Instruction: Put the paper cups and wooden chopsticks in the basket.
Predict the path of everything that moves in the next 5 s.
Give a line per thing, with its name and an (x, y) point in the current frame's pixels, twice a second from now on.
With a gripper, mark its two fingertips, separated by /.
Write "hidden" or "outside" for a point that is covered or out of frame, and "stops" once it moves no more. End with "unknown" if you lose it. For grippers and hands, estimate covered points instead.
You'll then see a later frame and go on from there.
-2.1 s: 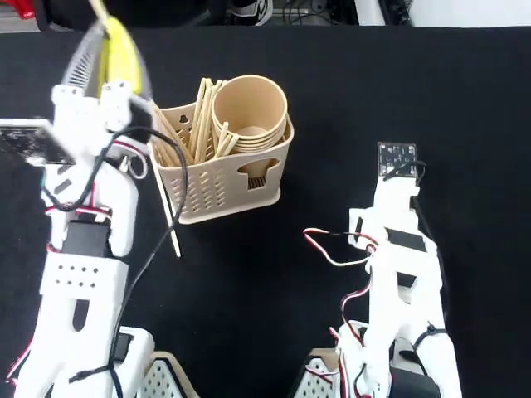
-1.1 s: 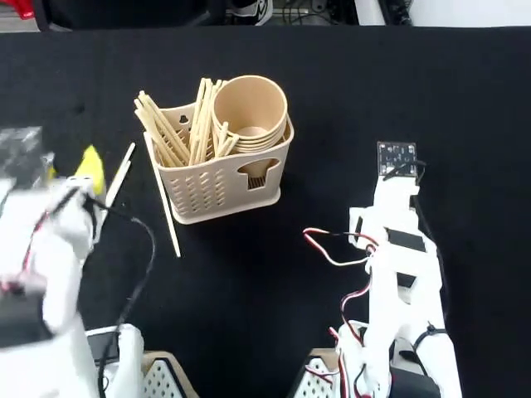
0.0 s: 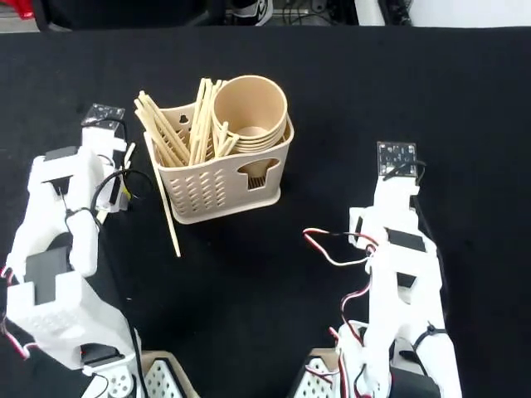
wooden chopstick: (100, 220) (103, 221) hidden (39, 146) (64, 131) (113, 139) (167, 155) stops
left gripper: (101, 192)/(129, 198) (110, 192)/(123, 195) (74, 176)/(83, 177) (29, 136)/(40, 135) (48, 118)/(63, 116) (89, 107)/(111, 102) (131, 96)/(160, 88) (72, 136)/(108, 129) (75, 163)/(105, 162) (95, 172)/(123, 171) (100, 176)/(116, 176)

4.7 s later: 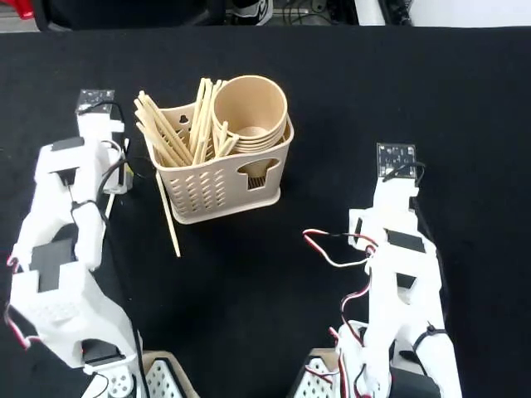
wooden chopstick: (110, 205) (100, 206) (96, 209) (66, 149) (110, 117) (134, 94) (134, 85) (145, 81) (182, 107) (203, 126) (203, 126)
left gripper: (104, 175)/(130, 175) (98, 177)/(106, 177) (89, 172)/(97, 171) (51, 142)/(61, 139) (99, 110)/(109, 109) (121, 79)/(132, 79) (118, 64)/(129, 64) (134, 70)/(143, 69) (93, 94)/(114, 83) (56, 116)/(85, 108) (64, 128)/(93, 127)

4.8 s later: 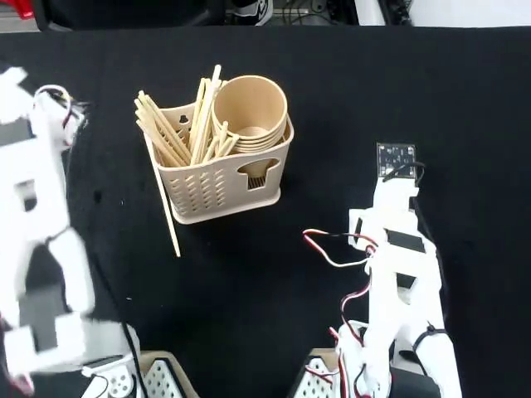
wooden chopstick: (163, 195) (163, 195) (163, 195) (163, 195) (152, 192) (135, 187) (118, 183) (97, 154) (76, 120) (64, 100) (67, 102)
left gripper: (50, 124)/(80, 124) (86, 133)/(113, 131) (122, 141)/(147, 137) (136, 142)/(150, 140) (130, 141)/(140, 139) (111, 139)/(121, 136) (93, 136)/(102, 133) (65, 97)/(76, 94) (36, 49)/(47, 46) (20, 34)/(34, 31) (23, 70)/(41, 66)

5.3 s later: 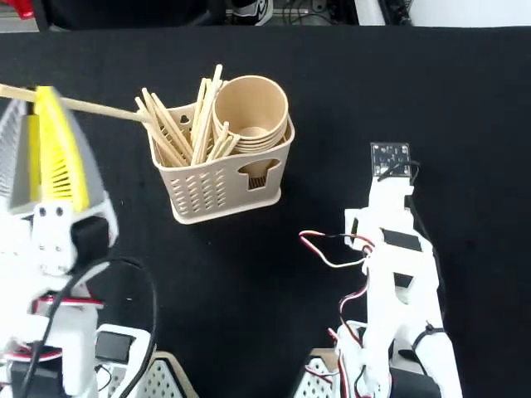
wooden chopstick: (68, 103) (159, 98) (194, 106) (207, 114) stops
left gripper: (25, 91)/(45, 87) (134, 56)/(147, 54) (155, 93)/(187, 90) (114, 105)/(146, 99) (19, 178)/(34, 170) (56, 225)/(67, 219) (92, 246)/(101, 245) (100, 249)/(109, 249) stops
right gripper: (380, 218)/(388, 218) (380, 218)/(388, 218) (380, 218)/(388, 218) (380, 218)/(388, 218) (380, 218)/(388, 218) (363, 219)/(372, 219) (357, 236)/(366, 236) (357, 257)/(366, 256) (358, 264)/(366, 263) stops

